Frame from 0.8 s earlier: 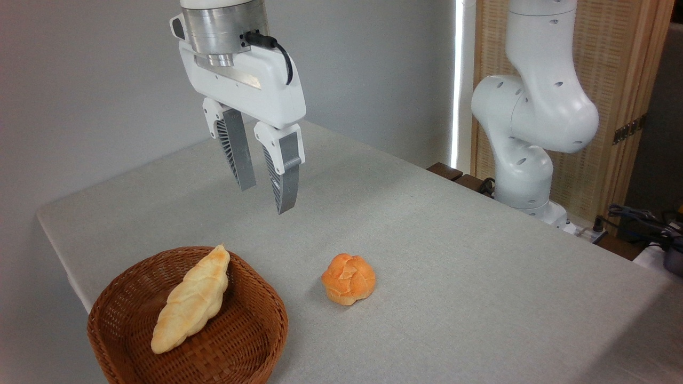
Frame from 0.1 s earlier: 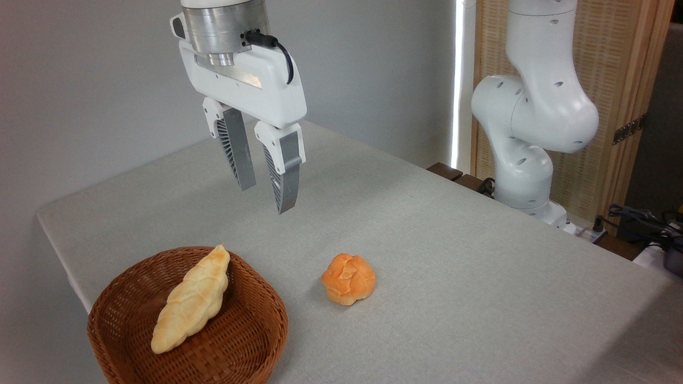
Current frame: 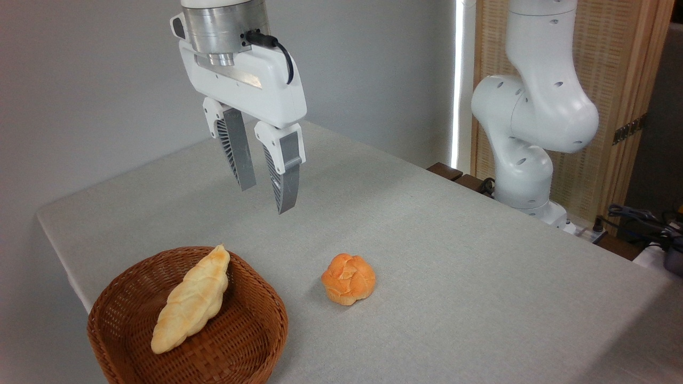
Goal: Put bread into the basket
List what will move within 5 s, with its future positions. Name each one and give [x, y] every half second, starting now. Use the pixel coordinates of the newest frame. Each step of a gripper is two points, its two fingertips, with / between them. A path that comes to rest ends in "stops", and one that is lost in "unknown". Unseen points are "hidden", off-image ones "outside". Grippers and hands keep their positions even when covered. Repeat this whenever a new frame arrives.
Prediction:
round orange bread roll: [348, 278] [348, 278] [348, 278] [348, 278] [347, 276] [344, 272] [333, 268] [287, 264] [240, 260] [212, 291] [210, 310]
white gripper with grey fingers: [249, 188]/[286, 211] [252, 191]/[289, 214] [273, 209]/[313, 233] [309, 242]/[347, 265] [338, 270]/[374, 292] [336, 271]/[371, 293] [326, 268]/[358, 291] [280, 262]/[307, 284] [234, 257]/[257, 277] [205, 284]/[225, 308] [199, 292]/[226, 325]

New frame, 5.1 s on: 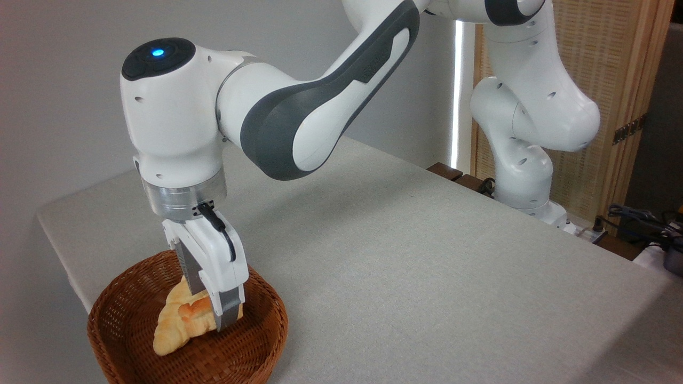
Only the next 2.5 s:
round orange bread roll: [211, 313] [219, 338] stops
white gripper with grey fingers: [198, 292]/[227, 327] [193, 278]/[229, 319] [242, 187]/[284, 223] [248, 181]/[284, 211] [259, 181]/[295, 208] [262, 182]/[298, 209]

